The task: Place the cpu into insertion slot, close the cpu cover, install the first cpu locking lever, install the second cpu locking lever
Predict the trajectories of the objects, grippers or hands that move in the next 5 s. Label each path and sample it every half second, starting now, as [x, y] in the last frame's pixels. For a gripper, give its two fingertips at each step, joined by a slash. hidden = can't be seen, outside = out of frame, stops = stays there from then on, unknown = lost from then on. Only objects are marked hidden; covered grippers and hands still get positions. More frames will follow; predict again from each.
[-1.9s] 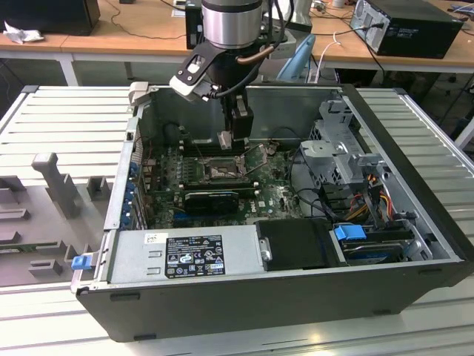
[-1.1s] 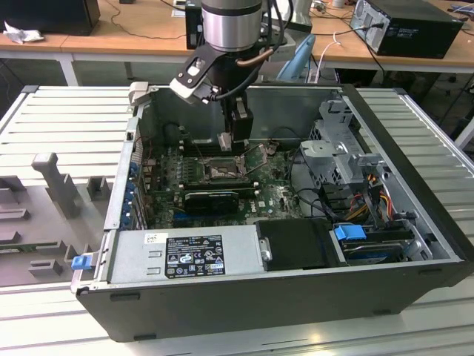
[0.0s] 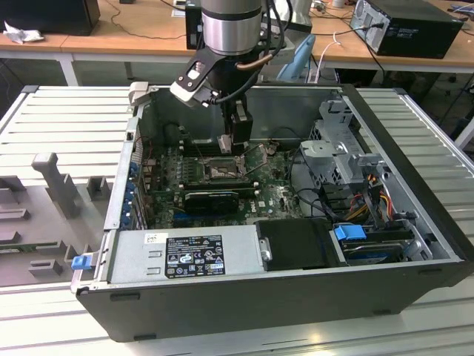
silver square CPU: [230, 142] [230, 144] [230, 146] [230, 147] [230, 148] [230, 150] [230, 153] [230, 156] [230, 159] stops
gripper: [236, 153]/[231, 137] [236, 154]/[231, 138] [236, 155]/[232, 139] [235, 156]/[233, 140] [234, 158]/[232, 142] [234, 160]/[232, 144] [233, 163]/[232, 147] [233, 167]/[232, 151] [232, 171]/[231, 155] stops

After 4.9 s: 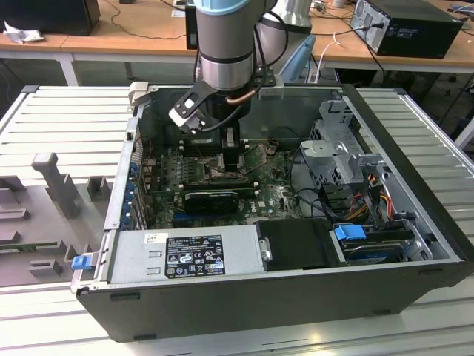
gripper: [231, 171]/[230, 155] [230, 171]/[229, 155] [226, 172]/[225, 156] [225, 173]/[223, 158] [225, 175]/[223, 160] [224, 177]/[223, 161] [224, 178]/[222, 162] [224, 179]/[222, 163] [224, 179]/[222, 164] [224, 180]/[222, 162] [224, 176]/[222, 159]

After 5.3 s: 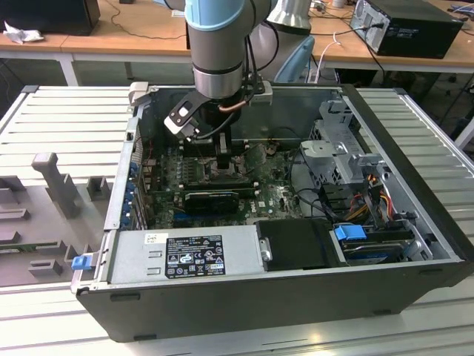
gripper: [224, 170]/[223, 161] [223, 163]/[223, 163] [223, 160]/[223, 160] [223, 159]/[223, 158] [224, 158]/[224, 158] [224, 156]/[224, 156] [225, 154]/[225, 154] stops

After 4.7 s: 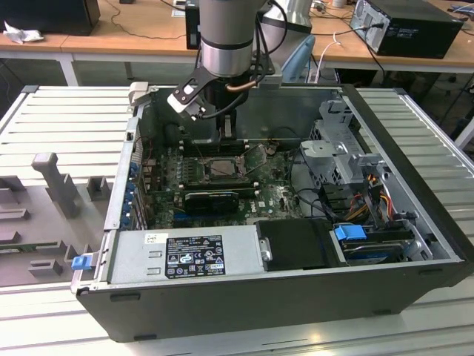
gripper: [225, 152]/[225, 152] [225, 152]/[225, 151] [227, 151]/[227, 151] [227, 151]/[227, 151] [227, 151]/[227, 150] [231, 150]/[231, 150] [233, 150]/[233, 150] [235, 150]/[235, 150] stops

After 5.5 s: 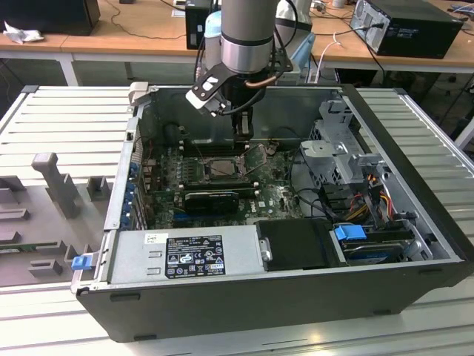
gripper: [239, 149]/[239, 149] [242, 149]/[242, 148] [244, 149]/[244, 148] [245, 148]/[245, 148] [246, 148]/[246, 148] [247, 148]/[247, 148] [248, 148]/[248, 148] [250, 148]/[250, 148] [253, 148]/[253, 148] [261, 148]/[261, 148] [268, 149]/[268, 148]

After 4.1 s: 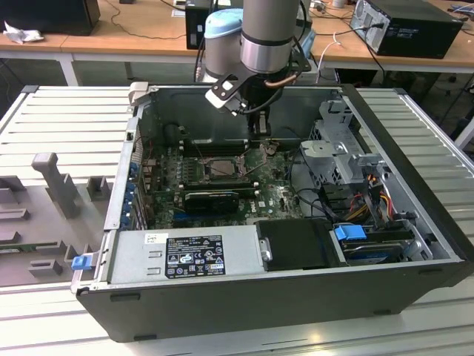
gripper: [254, 148]/[254, 148] [263, 148]/[263, 148] [269, 149]/[268, 149] [273, 149]/[273, 149] [273, 153]/[273, 153] [271, 154]/[271, 154] [269, 154]/[269, 154] [267, 154]/[266, 154] stops

